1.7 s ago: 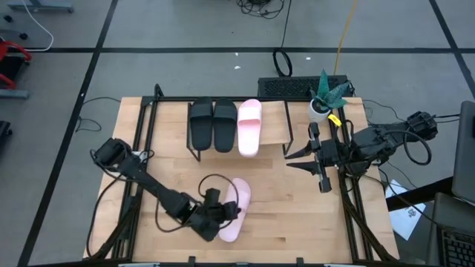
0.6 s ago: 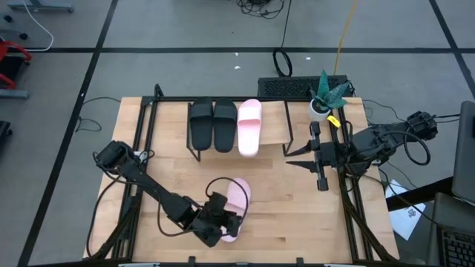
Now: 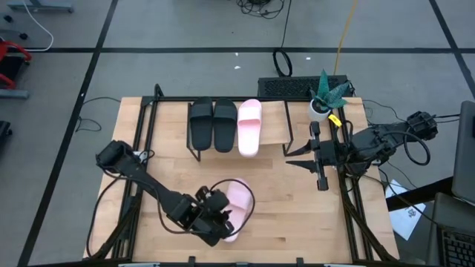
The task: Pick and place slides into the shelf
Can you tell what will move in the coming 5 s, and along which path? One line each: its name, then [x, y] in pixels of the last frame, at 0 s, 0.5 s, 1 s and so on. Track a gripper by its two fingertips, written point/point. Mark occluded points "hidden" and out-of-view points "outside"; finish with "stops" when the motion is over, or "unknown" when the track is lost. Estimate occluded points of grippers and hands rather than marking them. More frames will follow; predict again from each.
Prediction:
pink slide sandal: [235, 210] [235, 210] [236, 210] [235, 210] [235, 209] [252, 188] [271, 134] [277, 118] [275, 121] [275, 125] [272, 124]
robot's left gripper: [228, 204]/[232, 211] [230, 200]/[232, 207] [231, 201]/[232, 208] [236, 197]/[235, 204] [237, 198]/[237, 199] [252, 179]/[252, 179] [269, 112]/[269, 112] [275, 103]/[275, 103] [272, 105]/[272, 105] [272, 111]/[272, 111] [267, 109]/[267, 109]
robot's right gripper: [286, 162]/[285, 157] [285, 158]/[285, 153] [282, 157]/[282, 152] [281, 158]/[281, 153] [278, 160]/[278, 156] [279, 152]/[279, 148] [324, 131]/[323, 125] [325, 121]/[325, 116] stops

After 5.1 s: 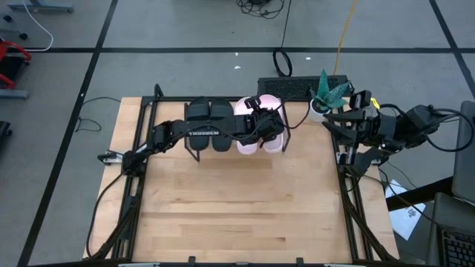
robot's left gripper: [267, 108]/[267, 108] [266, 108]/[266, 108] [268, 109]/[269, 112] [268, 107]/[271, 113] [272, 110]/[275, 116] [274, 114]/[278, 120] [225, 145]/[230, 151] [196, 186]/[202, 190] [188, 182]/[194, 183] [194, 175]/[200, 176] [195, 168]/[200, 169]
robot's right gripper: [323, 122]/[324, 116] [323, 122]/[324, 116] [323, 122]/[324, 116] [322, 123]/[323, 117] [322, 123]/[322, 118] [321, 123]/[322, 118] [310, 128]/[312, 124] [316, 137]/[318, 133] [308, 131]/[310, 128] stops

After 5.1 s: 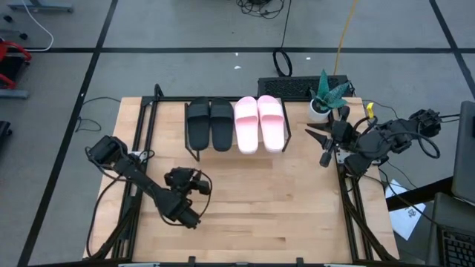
robot's left gripper: [195, 168]/[200, 170] [197, 172]/[202, 173] [194, 165]/[204, 167] [192, 159]/[203, 163] [194, 154]/[205, 157] [193, 160]/[204, 162] [189, 149]/[201, 151] [190, 150]/[198, 151] [189, 148]/[194, 149] [186, 144]/[191, 145] [185, 140]/[190, 141]

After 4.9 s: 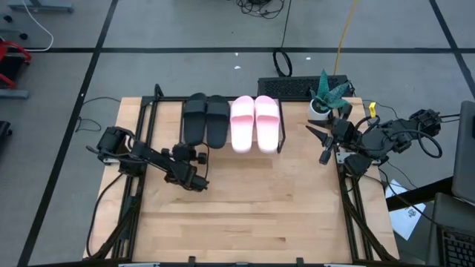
robot's left gripper: [185, 141]/[190, 142] [187, 137]/[192, 138] [187, 139]/[192, 139] [188, 140]/[193, 141] [189, 144]/[198, 146] [185, 150]/[196, 153] [180, 154]/[191, 156] [179, 151]/[189, 152] [177, 147]/[188, 148] [176, 145]/[187, 146] [173, 144]/[184, 145]

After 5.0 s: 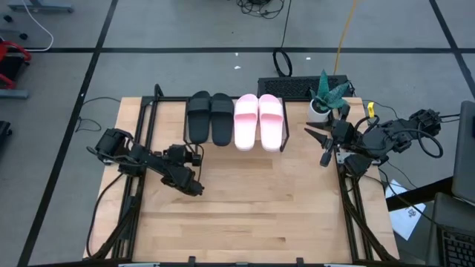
robot's left gripper: [173, 144]/[184, 145] [163, 161]/[174, 161] [188, 184]/[198, 191] [174, 183]/[180, 193] [181, 180]/[185, 188] [179, 161]/[183, 168] [172, 146]/[178, 153] [179, 151]/[185, 159] [197, 152]/[201, 161] [184, 142]/[188, 151] [181, 145]/[184, 155]
robot's right gripper: [304, 128]/[306, 124] [304, 128]/[306, 124] [309, 132]/[311, 128] [325, 135]/[326, 133] [308, 156]/[309, 154] [306, 147]/[307, 145] [306, 146]/[306, 144] [306, 146]/[306, 145] [306, 147]/[306, 145] [308, 145]/[309, 143] [303, 148]/[304, 146]

